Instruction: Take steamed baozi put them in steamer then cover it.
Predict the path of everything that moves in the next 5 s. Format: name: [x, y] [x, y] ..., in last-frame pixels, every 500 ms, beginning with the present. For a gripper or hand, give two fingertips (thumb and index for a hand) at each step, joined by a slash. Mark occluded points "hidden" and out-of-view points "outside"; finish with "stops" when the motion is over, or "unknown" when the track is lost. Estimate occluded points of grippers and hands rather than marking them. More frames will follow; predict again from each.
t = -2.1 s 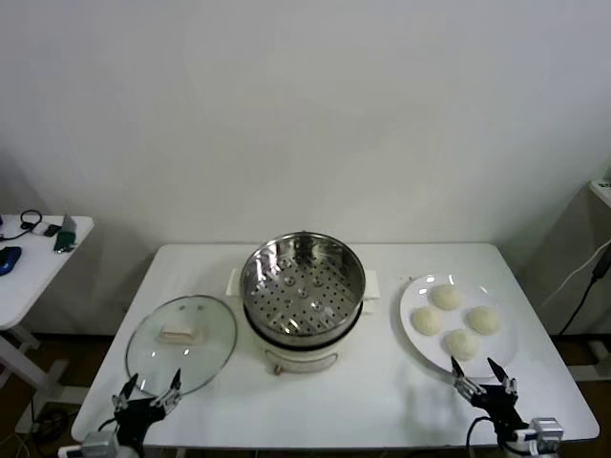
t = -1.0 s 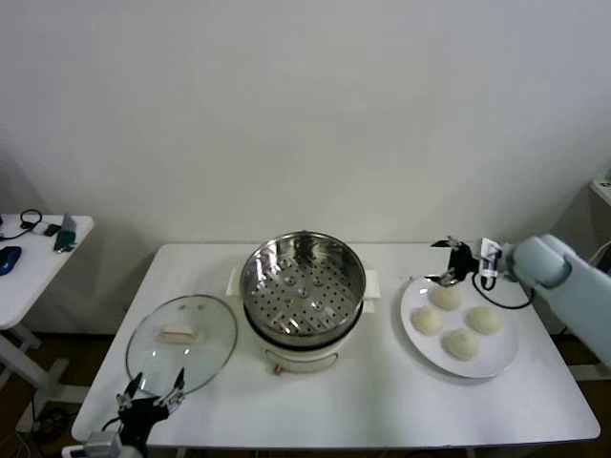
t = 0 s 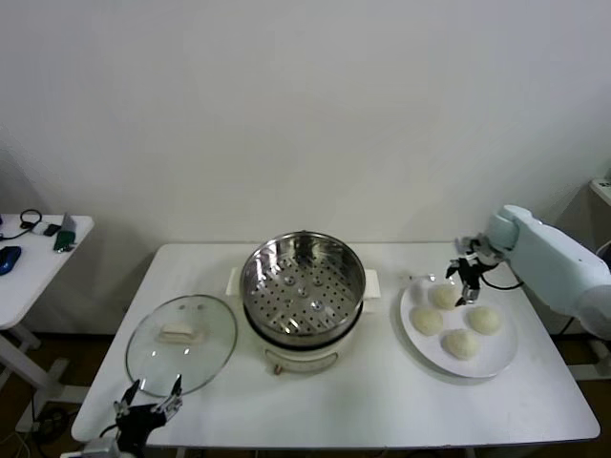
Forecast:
white steamed baozi: [446, 297] [443, 296] [443, 284] [390, 226] [318, 239] [308, 259] [304, 266] stops
left gripper: [139, 379]/[180, 374] [141, 378]/[182, 373] [144, 376]/[184, 371] [146, 370]/[187, 366] [146, 365]/[188, 363] [148, 370]/[190, 367] [147, 372]/[188, 368] [146, 370]/[188, 367] [146, 367]/[188, 364] [144, 371]/[186, 367] [143, 372]/[185, 368]
right gripper: [455, 305]/[446, 278] [451, 305]/[443, 282] [447, 293]/[440, 272] [397, 234]/[382, 213] [334, 240]/[305, 229] [323, 256]/[295, 251] [325, 261]/[295, 254] [365, 255]/[332, 239] [446, 281]/[425, 250] [447, 324]/[438, 291] [436, 334]/[429, 302]

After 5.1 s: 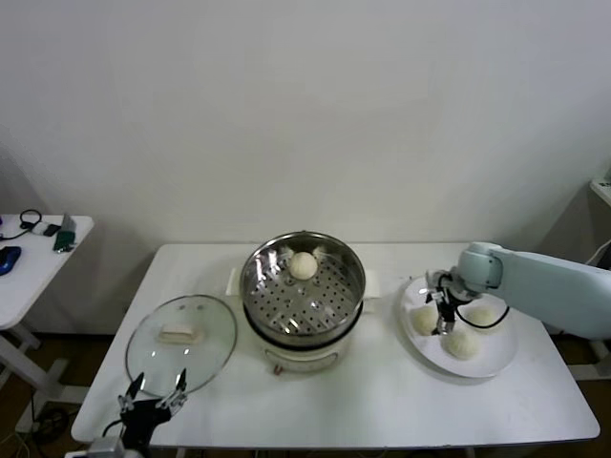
white steamed baozi: [427, 321] [424, 314] [410, 280] [346, 239] [287, 264] [280, 278] [274, 291] stops
white steamed baozi: [462, 343] [462, 343] [462, 343] [462, 343] [462, 343] [462, 343] [462, 343] [462, 343] [462, 343] [461, 343] [447, 308]
right gripper: [432, 334]/[426, 302] [429, 327]/[425, 300] [413, 294]/[410, 268] [350, 255]/[346, 226] [299, 276]/[293, 248] [327, 273]/[314, 245] [356, 269]/[336, 242] [467, 324]/[452, 289] [473, 351]/[461, 318] [466, 359]/[458, 327] [454, 322]/[443, 294]

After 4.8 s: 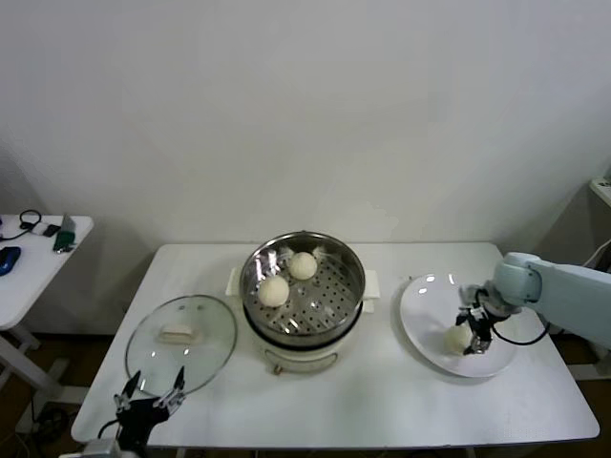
white steamed baozi: [459, 339] [429, 262] [340, 259] [311, 299] [298, 316] stops
white steamed baozi: [484, 320] [484, 320] [484, 320] [484, 320] [484, 320] [484, 320] [484, 320] [484, 320] [484, 320] [480, 313] [468, 278]
left gripper: [139, 370]/[183, 365] [140, 370]/[183, 365] [135, 366]/[180, 362] [130, 368]/[175, 362] [128, 368]/[173, 362] [129, 369]/[174, 363] [129, 371]/[174, 366] [130, 374]/[174, 368] [129, 377]/[173, 370] [129, 377]/[173, 370] [132, 372]/[177, 366]
right gripper: [464, 353]/[456, 324] [440, 275]/[422, 249] [358, 265]/[325, 246] [329, 301]/[295, 289] [318, 315]/[280, 306] [355, 316]/[320, 302] [417, 316]/[389, 296] [478, 317]/[458, 289] [499, 325]/[483, 295] [487, 323]/[476, 299] [475, 289]/[465, 265]
human hand: outside [0, 251]/[7, 255] [4, 244]/[21, 248] [3, 244]/[20, 248] [5, 245]/[21, 250] [7, 244]/[23, 250] [8, 243]/[24, 249] [10, 241]/[26, 248] outside outside outside

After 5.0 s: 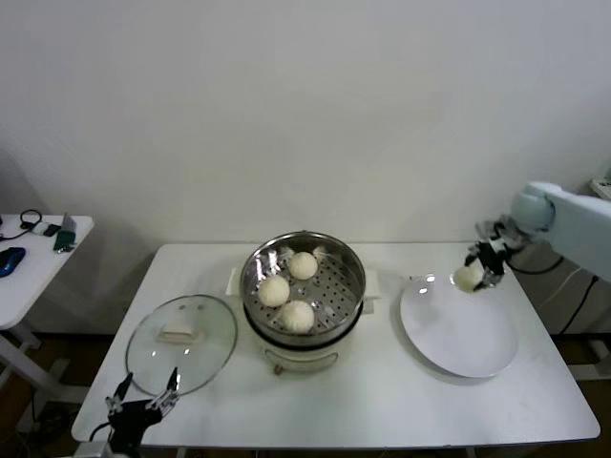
white steamed baozi: [468, 278] [384, 231] [331, 267] [329, 279] [328, 289] stops
left gripper: [132, 372]/[177, 366] [131, 366]/[177, 360] [123, 365]/[168, 359] [122, 365]/[166, 358] [120, 362]/[165, 355] [117, 350]/[164, 346] [111, 341]/[162, 339] [103, 332]/[153, 334] [94, 323]/[141, 331] [124, 323]/[157, 337] [155, 323]/[172, 343]
right gripper: [475, 289]/[465, 265] [390, 243]/[382, 216] [339, 279]/[328, 252] [337, 289]/[326, 263] [337, 284]/[328, 258] [342, 217]/[352, 189] [373, 196]/[398, 174] [416, 247]/[448, 235] [454, 325]/[491, 323] [442, 353]/[479, 351] [430, 381]/[467, 380]

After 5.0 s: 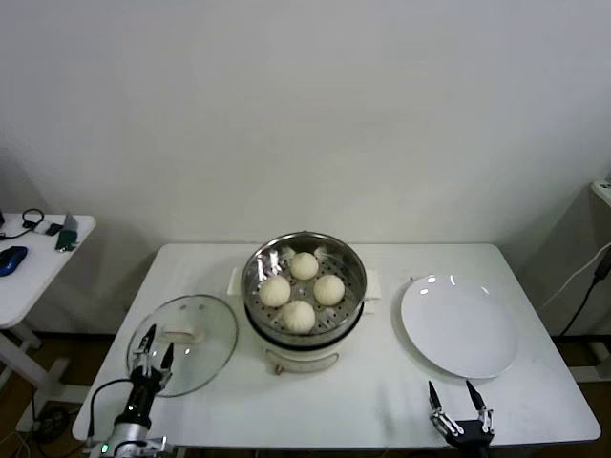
glass lid with white handle: [181, 345] [181, 345] [181, 345] [184, 344] [158, 327] [155, 285] [228, 270] [297, 275] [317, 281] [310, 283] [306, 283]
left gripper: [155, 323]/[172, 343] [161, 312]/[176, 334] [167, 312]/[176, 333] [174, 318]/[176, 331] [144, 301]/[146, 312] [140, 255]/[141, 265] [216, 237]/[217, 248] [284, 243]/[285, 253] [307, 249]/[307, 260] [303, 251]/[303, 264] [298, 250]/[297, 268]
right gripper: [430, 381]/[467, 380] [428, 386]/[465, 385] [428, 389]/[466, 388] [429, 388]/[466, 388] [429, 385]/[467, 384] [423, 380]/[461, 378] [420, 373]/[458, 372] [420, 370]/[458, 368] [422, 371]/[460, 369] [424, 373]/[461, 371] [424, 375]/[462, 373]

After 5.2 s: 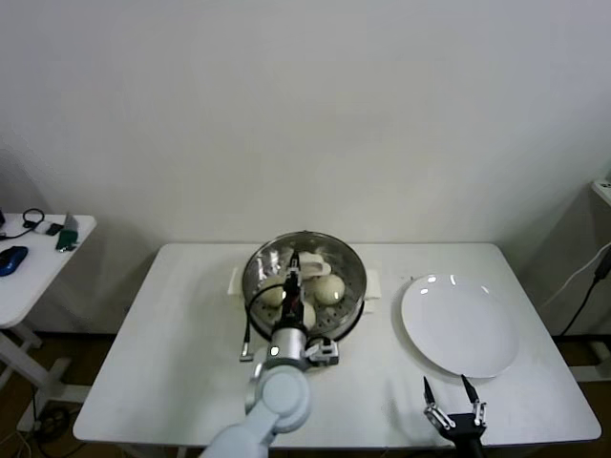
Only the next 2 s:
left gripper: [296, 250]/[295, 269] [293, 243]/[297, 271] [245, 267]/[264, 286] [197, 290]/[231, 301] [158, 309]/[204, 313]
right gripper: [424, 376]/[462, 374] [426, 375]/[464, 374] [423, 369]/[461, 368] [420, 363]/[458, 362] [418, 358]/[455, 357]

